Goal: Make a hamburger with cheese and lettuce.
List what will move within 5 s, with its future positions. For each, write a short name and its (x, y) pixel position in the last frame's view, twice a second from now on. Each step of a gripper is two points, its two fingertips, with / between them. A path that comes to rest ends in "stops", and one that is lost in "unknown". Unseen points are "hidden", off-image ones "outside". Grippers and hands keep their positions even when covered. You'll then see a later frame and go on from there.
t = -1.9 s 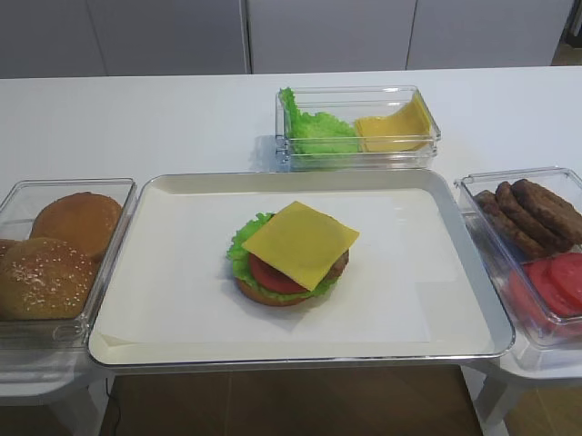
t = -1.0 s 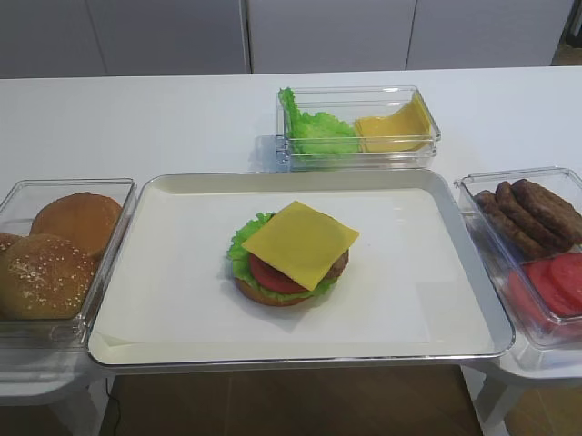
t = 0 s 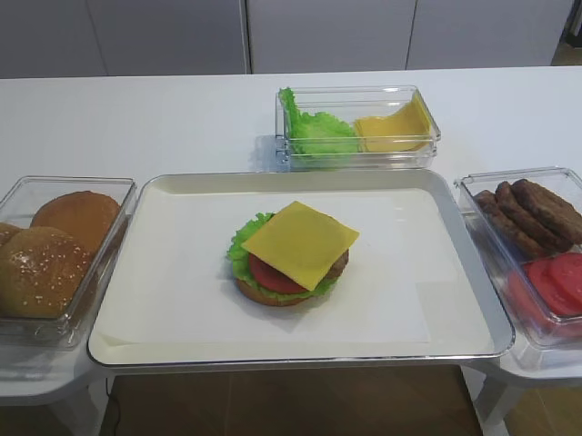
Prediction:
sesame top bun: (0, 253) (0, 252) (0, 251) (0, 250) (0, 250) (0, 250) (0, 251) (0, 251) (0, 252) (0, 247) (0, 242)

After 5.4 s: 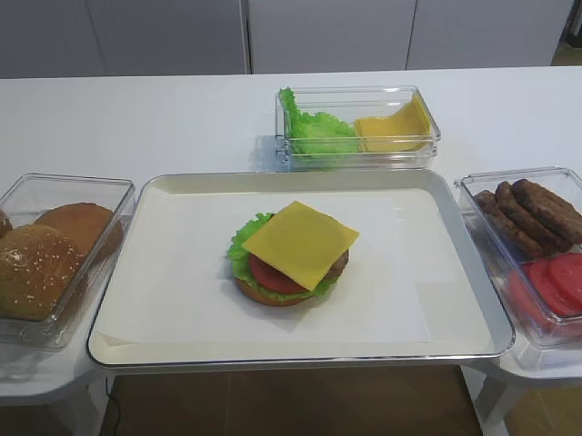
sesame top bun: (0, 238) (33, 188) (66, 139) (99, 89) (145, 129) (198, 144) (256, 150) (282, 172) (306, 193) (306, 196) (306, 199)
sesame top bun: (33, 272) (29, 275) (26, 279) (23, 283) stops
robot's left gripper: outside outside outside (69, 64)/(77, 57) (117, 111)/(124, 103) (148, 116)/(154, 107) (227, 133)/(231, 123) (275, 167)/(279, 158) (279, 177)/(282, 167) stops

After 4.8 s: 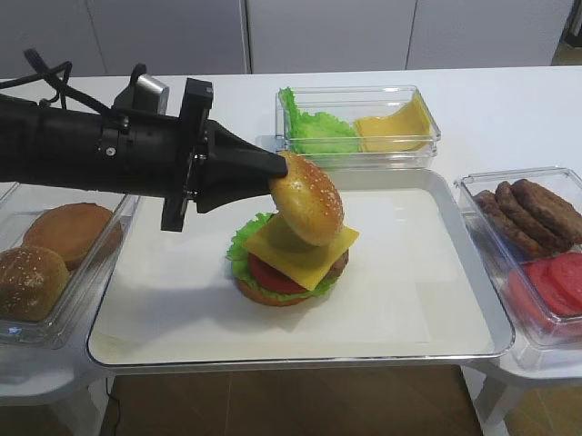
sesame top bun: (306, 198) (308, 202) (311, 212) (310, 219) (310, 219) (310, 219) (304, 223) (296, 228) (294, 230) stops
robot's left gripper: (280, 181)/(283, 172) (283, 193)/(286, 184) (284, 192)/(288, 182) (283, 202)/(286, 194) (283, 202)/(286, 194) (282, 204)/(287, 192) (269, 212)/(279, 190) (264, 225)/(276, 203) (260, 226)/(272, 204) (261, 228)/(274, 206) (257, 234)/(277, 201)

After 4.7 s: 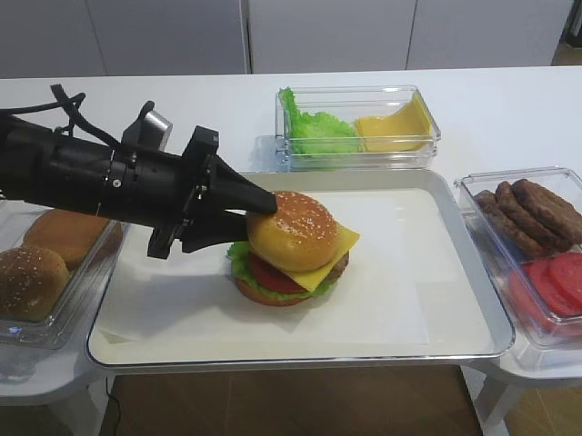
sesame top bun: (292, 231) (290, 233) (289, 235) (289, 236) (290, 237) (290, 238) (291, 238) (299, 239) stops
robot's left gripper: (260, 229)/(274, 206) (257, 235)/(277, 200) (247, 237)/(270, 205) (246, 239)/(269, 208) (249, 243)/(272, 211) (238, 238)/(261, 206) (240, 239)/(262, 206) (255, 247)/(278, 215) (235, 232)/(256, 199) (151, 208)/(182, 183) outside/(10, 194)

